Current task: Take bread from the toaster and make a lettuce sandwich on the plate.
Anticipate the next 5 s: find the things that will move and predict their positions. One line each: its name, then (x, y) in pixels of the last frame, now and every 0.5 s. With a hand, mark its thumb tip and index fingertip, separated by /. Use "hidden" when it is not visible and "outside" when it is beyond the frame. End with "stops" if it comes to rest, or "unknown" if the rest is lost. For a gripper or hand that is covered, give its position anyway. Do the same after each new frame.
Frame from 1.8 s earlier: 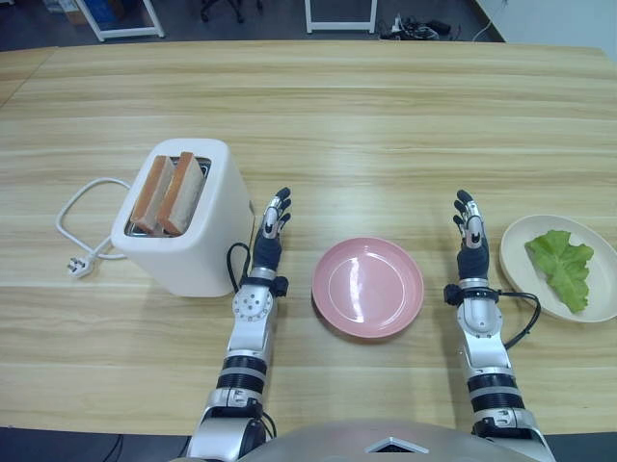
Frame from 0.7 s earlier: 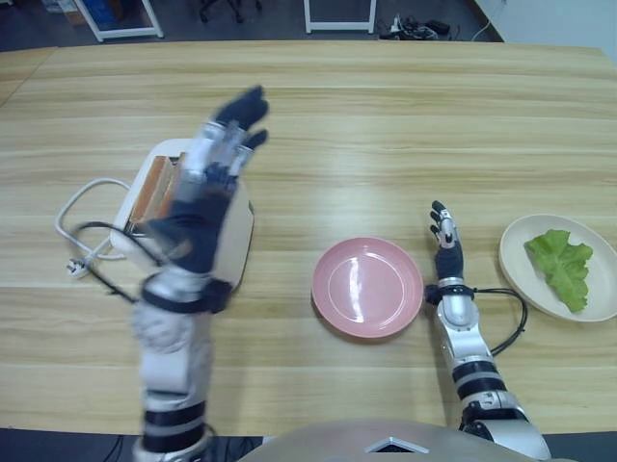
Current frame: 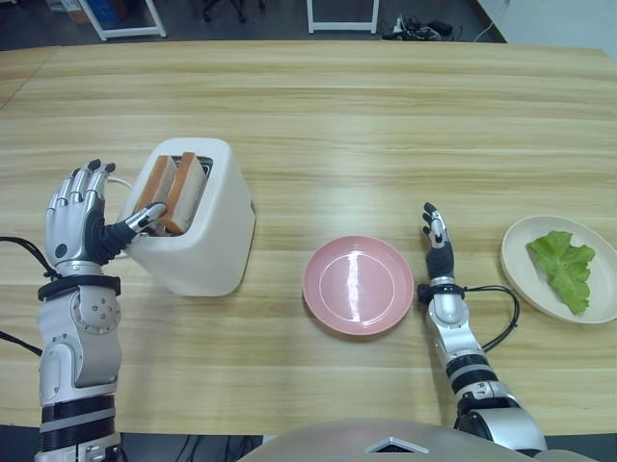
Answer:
bread slice: (160, 198) (159, 204) (159, 204) (144, 187) (128, 170) (114, 139) (245, 155) (347, 246) (347, 280) stops
pink plate: (358, 285) (358, 285) (358, 285) (358, 285) (358, 285) (358, 285) (358, 285) (358, 285) (350, 285) (344, 285) (344, 285)
left robot hand: (164, 206)/(113, 166) (153, 213)/(96, 181) (165, 222)/(109, 179) (139, 192)/(98, 159) (113, 162)/(88, 140) (84, 125)/(70, 109) (197, 134)/(197, 120) (318, 216)/(322, 207) (343, 265)/(334, 230) (335, 266)/(316, 196) (307, 259)/(292, 201)
right robot hand: (437, 222)/(427, 204) (442, 225)/(432, 206) (442, 225)/(432, 206) (443, 225)/(433, 205) (444, 224)/(434, 205) (444, 223)/(435, 204) (444, 222)/(435, 203) (444, 223)/(435, 204) (445, 223)/(435, 205) (447, 225)/(440, 202) (516, 221)/(547, 191)

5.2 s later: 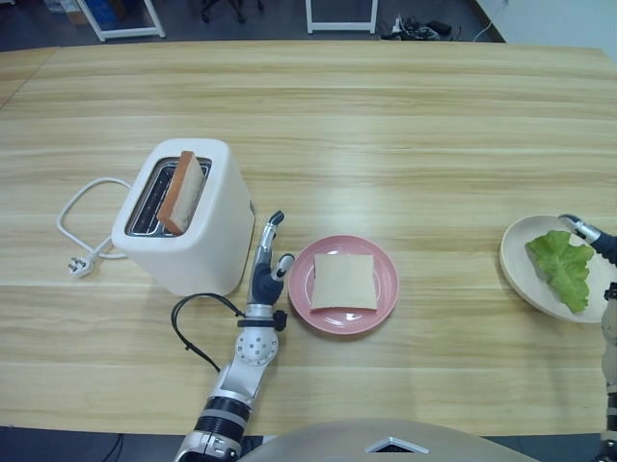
bread slice: (186, 197) (186, 197) (186, 197) (186, 197) (186, 197) (186, 197) (186, 197) (186, 197) (186, 197) (179, 191) (250, 197)
green lettuce leaf: (562, 267) (561, 265) (559, 253) (448, 200) (342, 242) (342, 267) stops
left robot hand: (291, 257)/(281, 214) (300, 263)/(290, 220) (301, 267)/(291, 224) (304, 265)/(294, 226) (304, 261)/(296, 224) (306, 261)/(297, 223) (308, 261)/(300, 223) (267, 230)/(202, 117) (222, 210)/(159, 141) (182, 195)/(154, 173) (230, 195)/(218, 178)
right robot hand: (561, 218)/(615, 185) (528, 269)/(571, 238) (552, 269)/(567, 250) (461, 206)/(468, 189) (359, 244)/(361, 226) (357, 286)/(354, 266) (335, 318)/(334, 259) (457, 231)/(440, 190) (479, 216)/(460, 180) (479, 218)/(461, 183) (476, 221)/(459, 188)

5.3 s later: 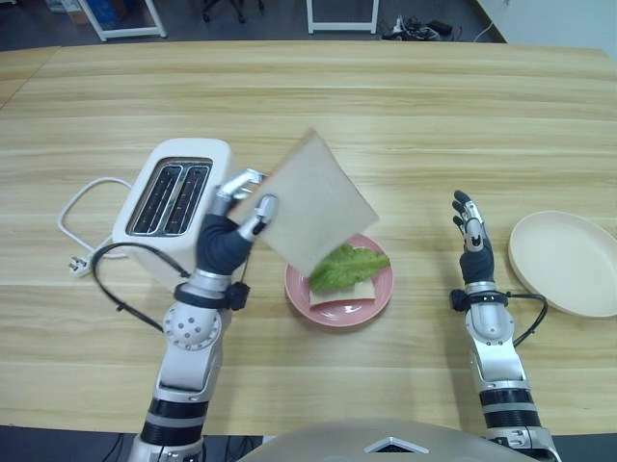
bread slice: (341, 277) (341, 277) (341, 277) (341, 280) (333, 277) (318, 279) (311, 282) (334, 279) (357, 275) (357, 275) (360, 262)
bread slice: (305, 203) (348, 234) (343, 253) (345, 263) (337, 261) (323, 268) (317, 273) (340, 270) (364, 268) (364, 268) (367, 255)
green lettuce leaf: (342, 264) (342, 264) (342, 264) (343, 268) (335, 266) (322, 269) (316, 273) (339, 270) (363, 267) (363, 267) (365, 255)
pink plate: (339, 278) (339, 278) (339, 278) (339, 281) (332, 278) (318, 279) (311, 282) (334, 280) (358, 276) (358, 276) (361, 262)
left robot hand: (272, 197)/(265, 177) (335, 211)/(334, 196) (335, 230)/(333, 218) (338, 241)/(336, 228) (331, 239)/(328, 227) (334, 221)/(331, 210) (340, 202)/(313, 141) (327, 214)/(296, 151) (309, 235)/(288, 197) (275, 319)/(277, 304) (309, 297)/(311, 286)
right robot hand: (473, 223)/(457, 192) (465, 226)/(451, 201) (458, 230)/(445, 204) (415, 256)/(417, 208) (352, 303)/(351, 245) (323, 333)/(317, 271) (320, 339)/(311, 277) (343, 326)/(341, 252) (380, 309)/(389, 220) (444, 333)/(443, 319) (389, 321)/(388, 307)

